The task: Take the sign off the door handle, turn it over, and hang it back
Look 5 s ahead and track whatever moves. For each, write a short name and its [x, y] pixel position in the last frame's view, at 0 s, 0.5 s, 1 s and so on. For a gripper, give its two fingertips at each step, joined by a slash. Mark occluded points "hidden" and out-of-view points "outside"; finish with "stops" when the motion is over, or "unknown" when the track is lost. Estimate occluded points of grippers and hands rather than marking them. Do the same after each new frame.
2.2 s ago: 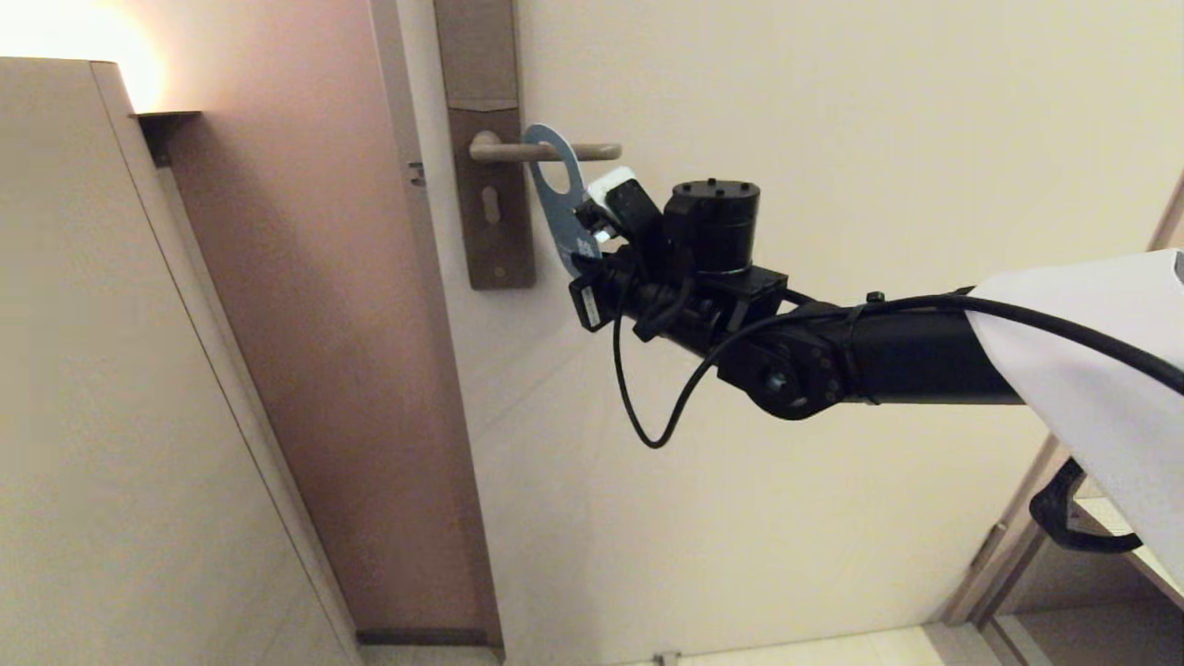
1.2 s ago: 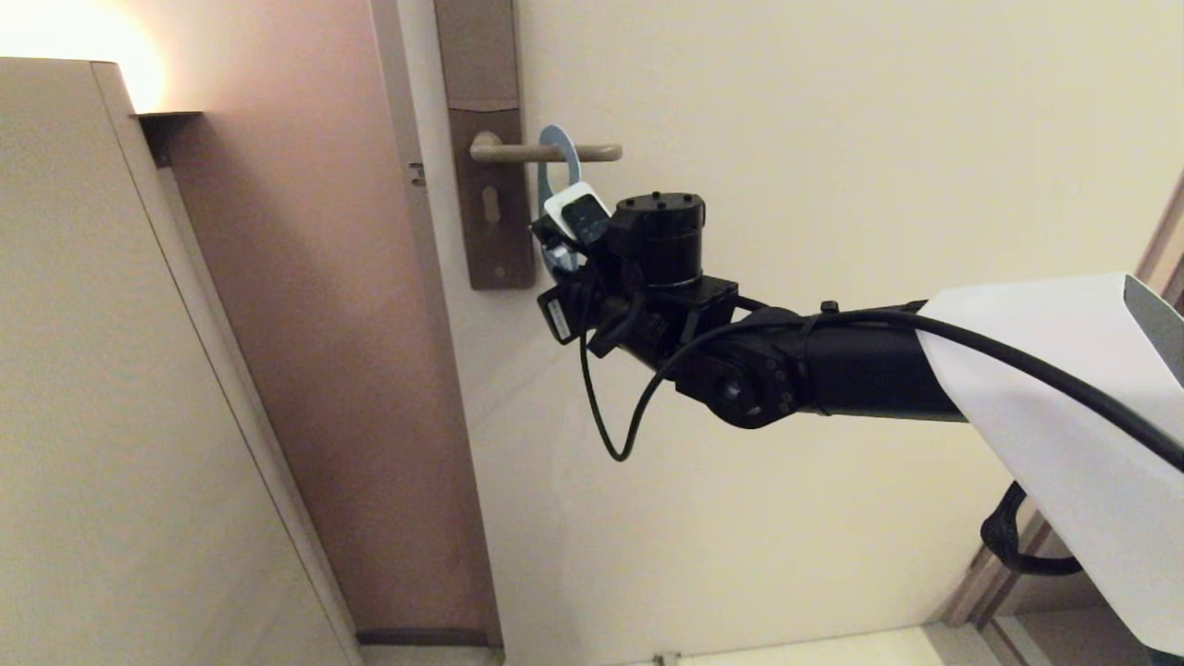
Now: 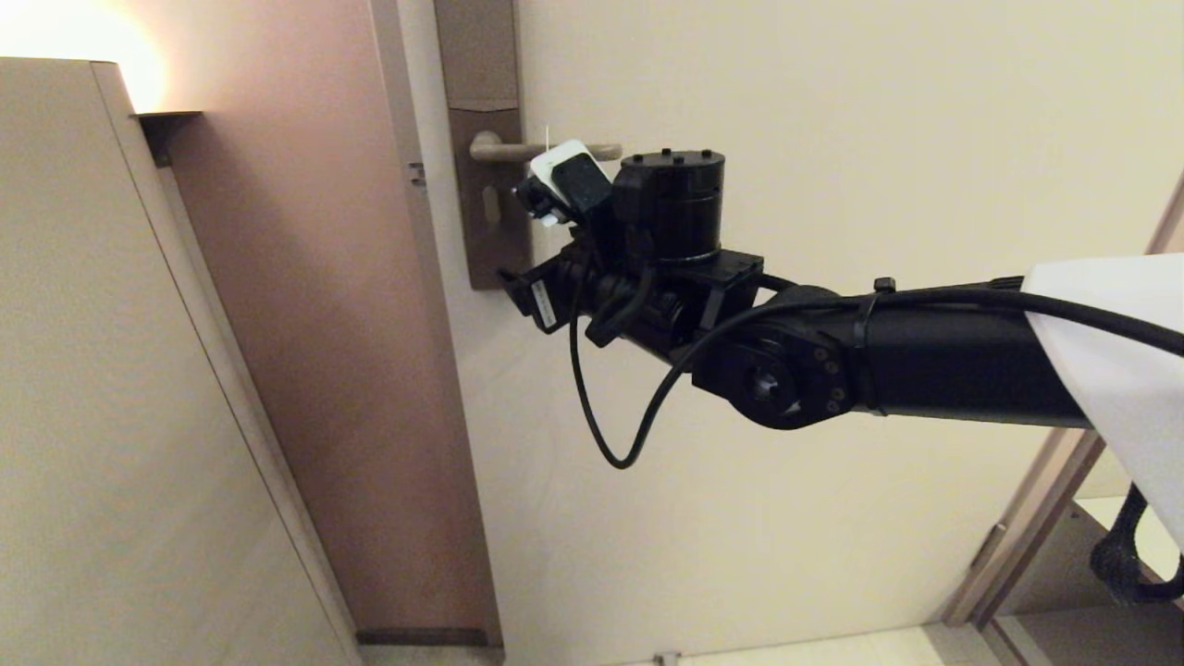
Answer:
door hanger sign: [549, 216] [549, 216] [548, 216] [549, 216] [548, 216] [530, 217] [498, 218] [487, 216] stops
robot's right gripper: [501, 264]/[574, 225] [502, 264]/[589, 221] [542, 253]/[601, 225] [567, 236]/[569, 235] [557, 222]/[559, 221] [531, 222]/[533, 221] [492, 219]/[494, 218] [477, 234]/[479, 233] [480, 250]/[481, 249] [487, 260]/[489, 260] [499, 246]/[501, 246]

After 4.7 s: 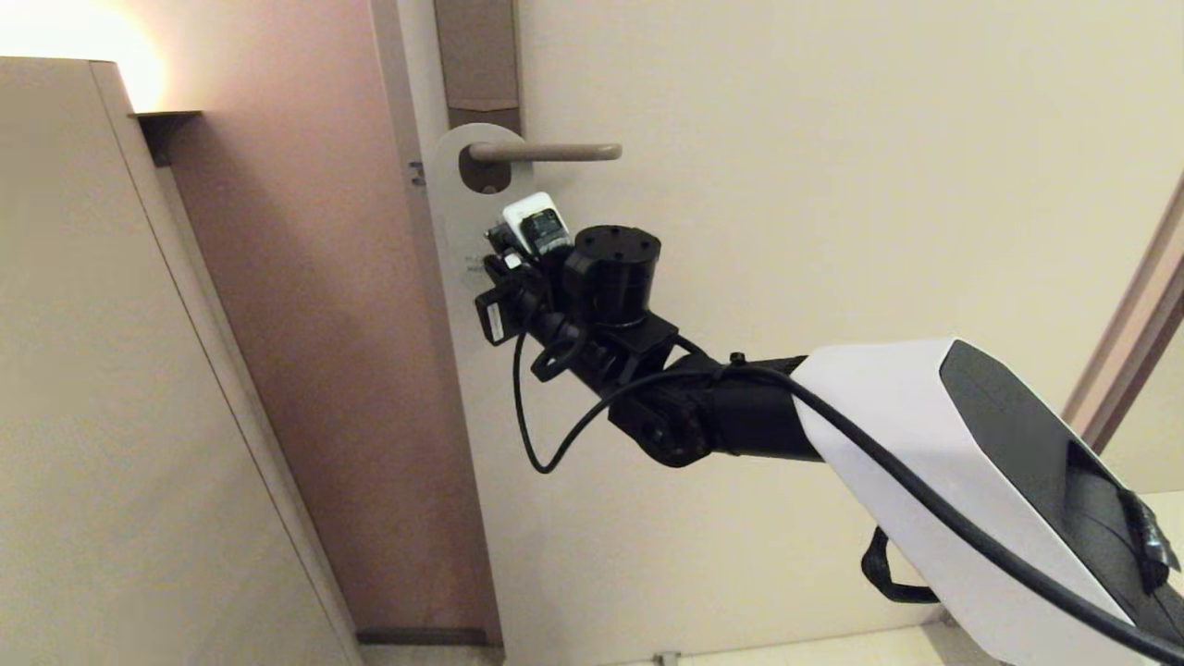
robot's right gripper: [490, 253]/[491, 252] [520, 251]/[522, 250] [649, 268]/[651, 267] [906, 321]/[909, 320] [1085, 430]/[1088, 429] [1171, 568]/[1174, 567] outside outside outside stops

